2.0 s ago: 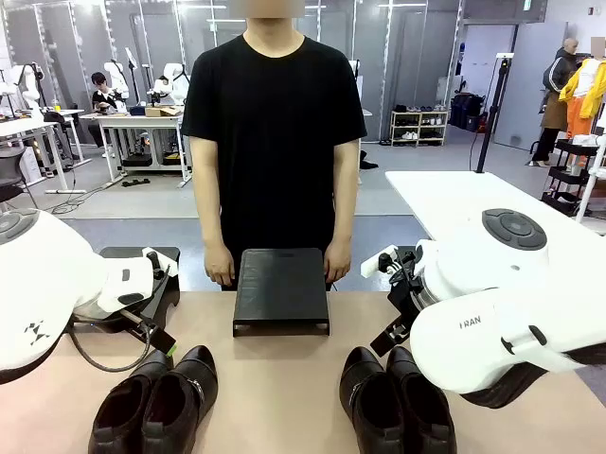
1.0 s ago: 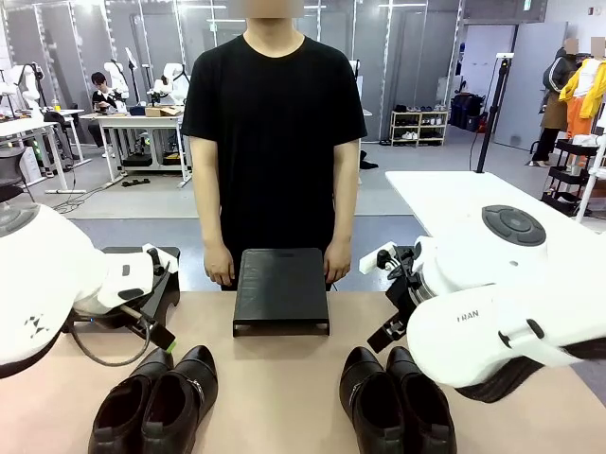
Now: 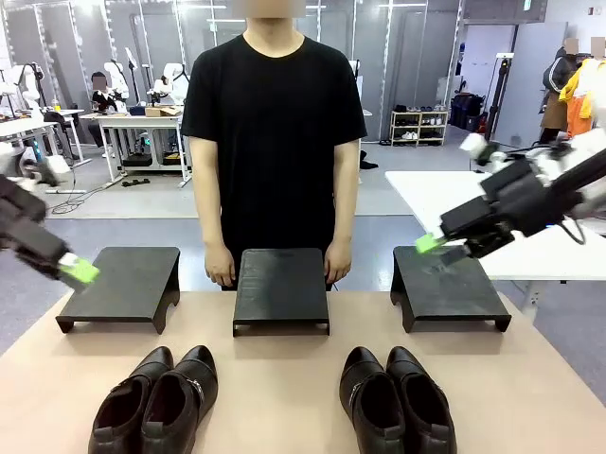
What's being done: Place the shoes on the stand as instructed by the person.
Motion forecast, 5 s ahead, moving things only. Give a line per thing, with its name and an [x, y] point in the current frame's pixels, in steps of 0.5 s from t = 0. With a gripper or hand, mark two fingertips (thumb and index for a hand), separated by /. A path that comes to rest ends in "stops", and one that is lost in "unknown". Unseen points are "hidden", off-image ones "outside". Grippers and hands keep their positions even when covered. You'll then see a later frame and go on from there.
hand on the left: [234, 279]/[229, 286] [232, 279]/[227, 286] [231, 279]/[226, 285] [231, 277]/[226, 284] [244, 273]/[238, 281] [282, 265]/[276, 274] [286, 265]/[280, 274] [264, 271]/[257, 280] [246, 278]/[240, 286] [248, 276]/[241, 284] [258, 267]/[251, 275]
hand on the right: [326, 275]/[329, 283] [325, 274]/[328, 282] [324, 273]/[328, 281] [324, 274]/[328, 282] [322, 252]/[324, 262] [399, 172]/[400, 184] [409, 204]/[427, 220] [401, 210]/[424, 226] [394, 210]/[419, 226] [391, 211]/[416, 227] [388, 209]/[411, 227]
robot's left gripper: [90, 279]/[87, 288] outside outside outside stops
robot's right gripper: [442, 263]/[422, 247] [561, 282]/[571, 246] outside outside outside outside outside outside outside outside outside

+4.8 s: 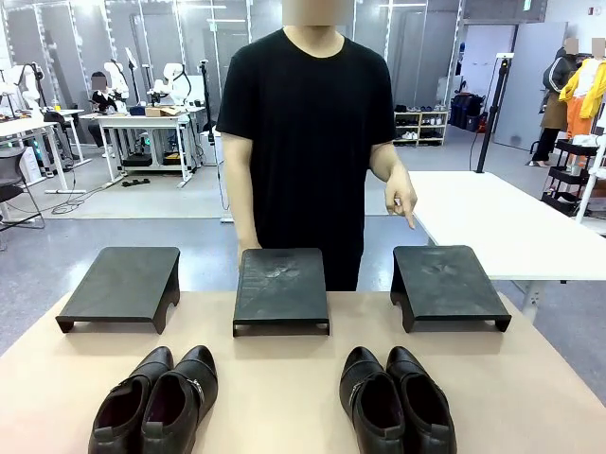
pair of black leather shoes: [399, 405] [399, 405] [399, 405] [399, 405] [399, 405] [399, 405] [399, 405] [399, 405] [399, 405] [424, 367] [445, 346]
hand on the left: [259, 268]/[253, 276] [255, 265]/[247, 273] [243, 275]/[237, 282] [241, 278]/[234, 286] [241, 276]/[234, 284] stops
hand on the right: [390, 210]/[413, 229] [385, 208]/[407, 225] [383, 208]/[407, 226] [378, 204]/[401, 222] [378, 203]/[401, 220] [379, 203]/[406, 219] [378, 204]/[404, 220] [378, 203]/[403, 219] [378, 201]/[401, 217] [375, 201]/[399, 216] [374, 200]/[397, 214]
robot's right gripper: outside [590, 300]/[572, 256] [490, 338]/[448, 311] [460, 388]/[408, 371] [430, 398]/[378, 388] [425, 409]/[373, 405] [402, 428]/[402, 428] [408, 426]/[395, 426] [404, 422]/[399, 422] [432, 372]/[426, 372] [452, 356]/[447, 356]

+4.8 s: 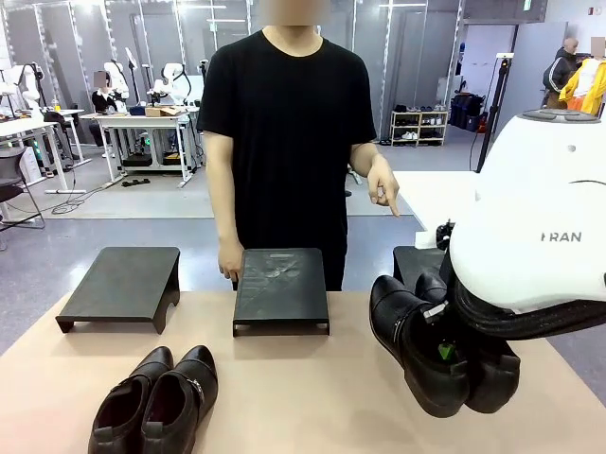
pair of black leather shoes: [445, 343] [446, 349] [456, 305] [475, 248] [462, 234] [453, 244] [447, 258] [446, 267] stops
robot's right gripper: [452, 354]/[446, 354] [453, 359]/[447, 359] [460, 317]/[455, 317] [483, 250]/[478, 250] [468, 242]/[463, 242] [459, 252]/[455, 253] [454, 267]/[450, 268] [453, 273]/[447, 274] [470, 268]/[433, 270] stops

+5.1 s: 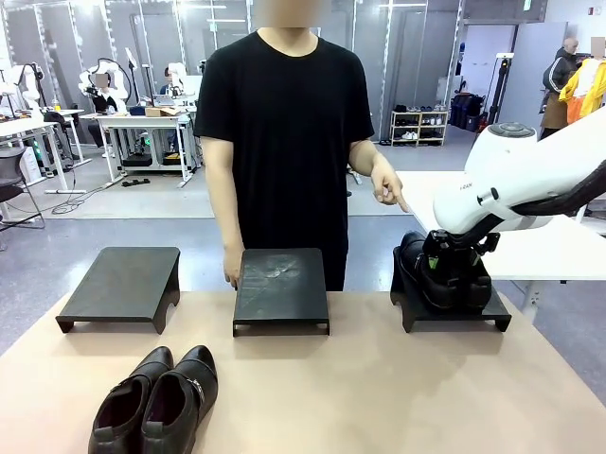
hand on the left: [243, 281]/[237, 288] [243, 281]/[236, 288] [246, 278]/[239, 286] [255, 270]/[247, 279] [261, 264]/[254, 274] [259, 263]/[252, 272] [237, 228]/[234, 236] [204, 141]/[211, 145] [232, 183]/[234, 200] [255, 216]/[251, 236] [269, 214]/[260, 233]
hand on the right: [379, 200]/[407, 211] [360, 248]/[369, 250] [356, 267]/[363, 269] [361, 273]/[368, 276] [370, 273]/[377, 276] [360, 277]/[367, 280] [346, 276]/[352, 279] [328, 273]/[333, 277] [329, 274]/[335, 278] [335, 276]/[342, 280] [351, 277]/[358, 282]
robot's right gripper: [470, 264]/[433, 266] [470, 264]/[433, 265] [472, 258]/[434, 260] [511, 244]/[468, 240] [575, 279]/[543, 256] outside outside stops

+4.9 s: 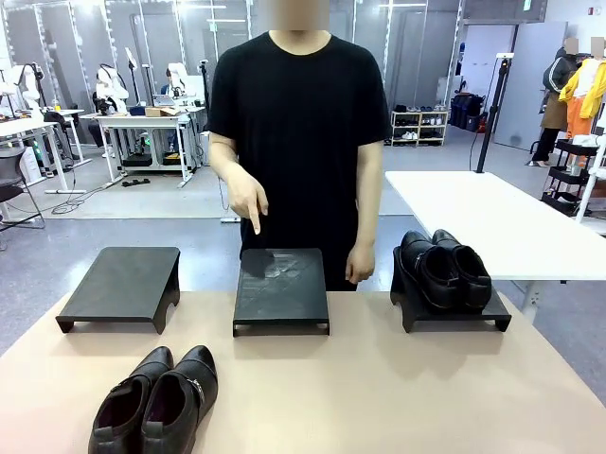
hand on the left: [266, 214]/[258, 234] [279, 213]/[268, 233] [283, 213]/[272, 231] [279, 210]/[267, 229] [273, 208]/[262, 227] [269, 209]/[259, 227] [266, 209]/[256, 228] stops
hand on the right: [347, 277]/[353, 282] [369, 277]/[375, 282] [381, 282]/[386, 288] [372, 283]/[378, 288] [360, 281]/[366, 286] [354, 281]/[359, 286] [348, 281]/[354, 286] stops
robot's left gripper: outside outside outside [31, 271]/[26, 303] [120, 299]/[97, 322] [162, 340]/[128, 356] [171, 353]/[135, 367] [171, 352]/[135, 366] [170, 362]/[129, 376] [168, 379]/[120, 393] [167, 397]/[121, 408]

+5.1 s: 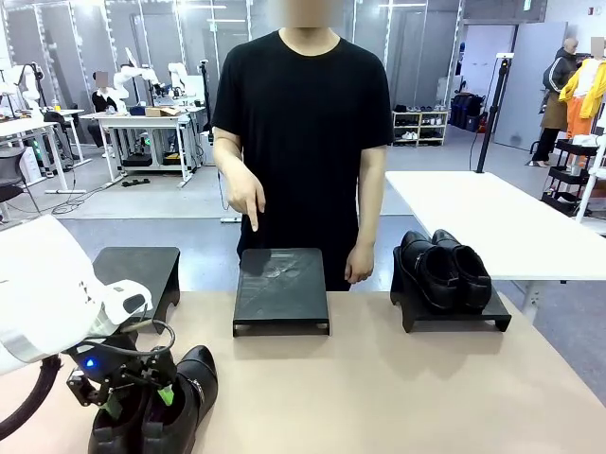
pair of black leather shoes: [155, 405] [155, 405] [155, 405] [154, 405] [157, 399] [160, 379] [176, 343] [203, 313] [232, 290] [261, 267] [278, 259]
hand on the left: [263, 212]/[256, 231] [262, 211]/[257, 232] [256, 211]/[253, 233] [250, 210]/[248, 232] [248, 209]/[246, 231] [250, 208]/[248, 229] [255, 207]/[254, 227] [262, 207]/[259, 227] [269, 206]/[263, 226] [276, 205]/[267, 225] [281, 205]/[272, 225]
hand on the right: [346, 278]/[351, 283] [344, 279]/[350, 284] [340, 279]/[345, 284] [333, 280]/[338, 285] [329, 280]/[335, 286] [331, 280]/[336, 285] [336, 279]/[342, 284] [344, 279]/[350, 284] [354, 280]/[359, 284] [363, 280]/[368, 285] [368, 279]/[373, 284]
robot's left gripper: [162, 405]/[130, 412] [158, 419]/[140, 423] [152, 422]/[147, 423] [152, 422]/[147, 423] [152, 421]/[148, 422] [158, 383]/[154, 384] [172, 352]/[168, 352] [206, 311]/[201, 312] [239, 283]/[235, 283] [262, 271]/[259, 272] [279, 266]/[276, 267]

